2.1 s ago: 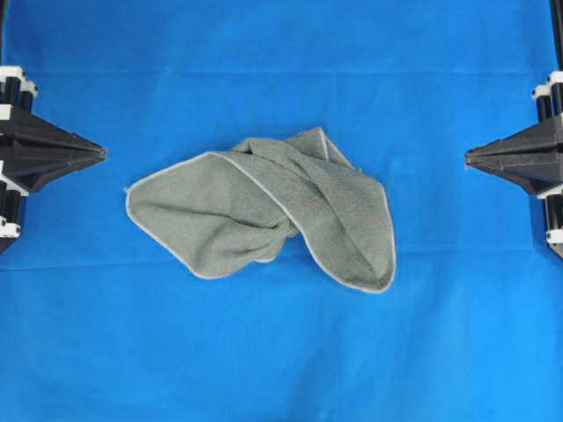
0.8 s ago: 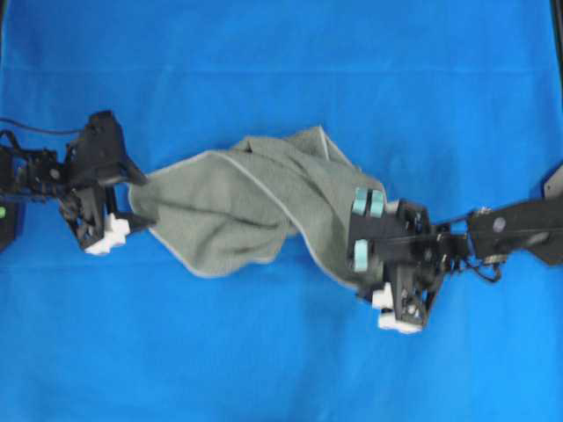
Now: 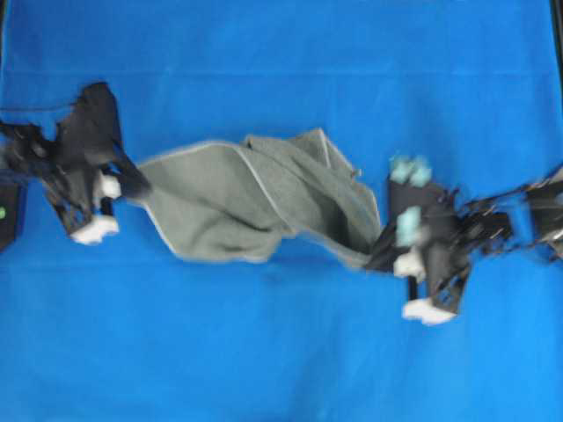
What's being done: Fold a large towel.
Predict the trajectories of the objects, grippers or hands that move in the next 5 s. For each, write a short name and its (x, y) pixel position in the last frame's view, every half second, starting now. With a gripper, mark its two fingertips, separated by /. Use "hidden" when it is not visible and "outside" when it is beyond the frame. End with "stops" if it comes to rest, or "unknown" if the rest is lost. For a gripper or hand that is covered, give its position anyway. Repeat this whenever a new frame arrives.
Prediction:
grey towel: (258, 198) (280, 124) (293, 88) (278, 203) (283, 302) (289, 251) (295, 200) (297, 184) (297, 190) (297, 196) (297, 196)
robot's left gripper: (151, 186)/(152, 192) (94, 82)/(94, 92) outside outside outside (78, 45)/(81, 53) (113, 56)/(115, 64) (136, 198)/(136, 205) (158, 226)/(155, 258) (143, 243)/(134, 281) (138, 111)/(145, 148)
robot's right gripper: (363, 279)/(363, 261) (451, 75)/(454, 53) outside outside/(553, 206) (550, 196)/(538, 162) (463, 12)/outside (467, 16)/(481, 1) (447, 184)/(454, 169) (431, 236)/(441, 210) (436, 255)/(445, 205) (440, 116)/(473, 79)

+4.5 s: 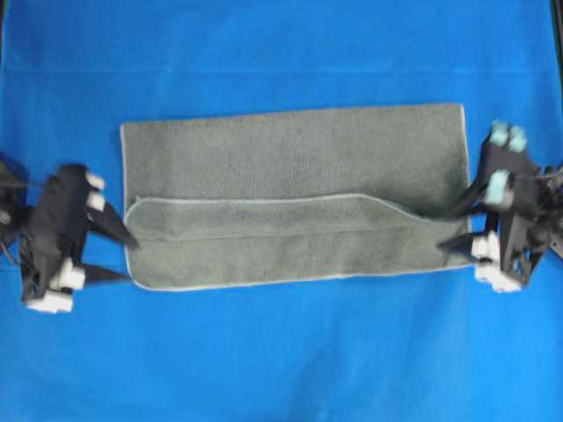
grey towel: (297, 196) (297, 196) (297, 196) (298, 196) (296, 178) (302, 142) (317, 143) (318, 175) (422, 183) (402, 205) (340, 213)
robot's left gripper: (143, 244)/(134, 283) (138, 111)/(145, 147) (156, 118)/(163, 150) (160, 138)/(161, 145) (158, 130)/(160, 138) (126, 130)/(127, 140) (163, 237)/(161, 247) (299, 338)/(296, 350) (456, 385)/(455, 397) (347, 359)/(347, 370) (254, 353)/(254, 362)
robot's right gripper: (436, 257)/(445, 207) (441, 116)/(474, 79) (425, 129)/(454, 95) (428, 120)/(442, 101) (436, 106)/(447, 92) (463, 113)/(472, 95) outside outside outside outside (278, 28)/(288, 13)

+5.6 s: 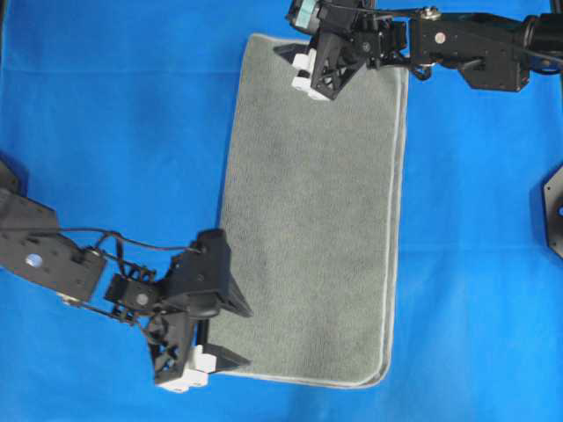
grey towel: (310, 213) (309, 213) (308, 213) (308, 212) (308, 212) (310, 211) (307, 222) (305, 233) (304, 249) (304, 260) (304, 262)
robot's left gripper: (254, 313)/(252, 370) (225, 224)/(214, 290) (193, 70)/(203, 134) (227, 9)/(253, 51) (239, 22)/(263, 54) (254, 45)/(257, 50) outside (230, 78)/(232, 85) (214, 242)/(212, 249) (215, 314)/(212, 322) (222, 322)/(210, 351)
robot's right gripper: (273, 55)/(293, 5) (353, 71)/(375, 13) (419, 101)/(441, 46) (391, 81)/(421, 43) (381, 77)/(410, 44) (383, 69)/(393, 58) (392, 27)/(403, 14) (377, 95)/(385, 79) (389, 238)/(391, 220) (384, 309)/(384, 291) (380, 356)/(377, 314)

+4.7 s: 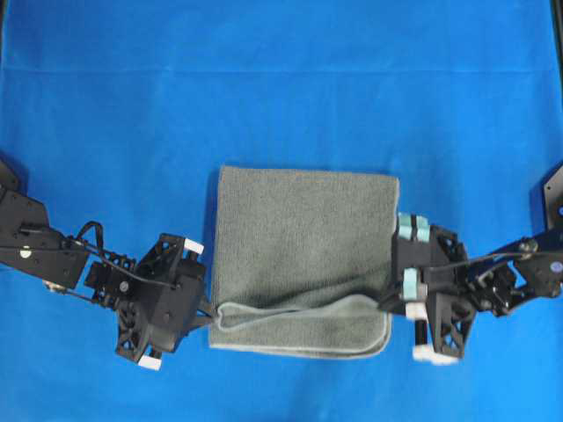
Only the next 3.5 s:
robot's left gripper: (217, 317)/(214, 324) (225, 313)/(204, 362) (198, 248)/(177, 306) (88, 140)/(79, 205) (64, 150)/(57, 207) (66, 153)/(59, 208) (67, 154)/(60, 209) (68, 150)/(63, 203)
robot's right gripper: (380, 319)/(380, 301) (380, 359)/(376, 304) (400, 290)/(402, 225) (506, 180)/(514, 111) (516, 145)/(531, 88) (507, 142)/(521, 96) (501, 159)/(512, 111) (500, 161)/(511, 113)

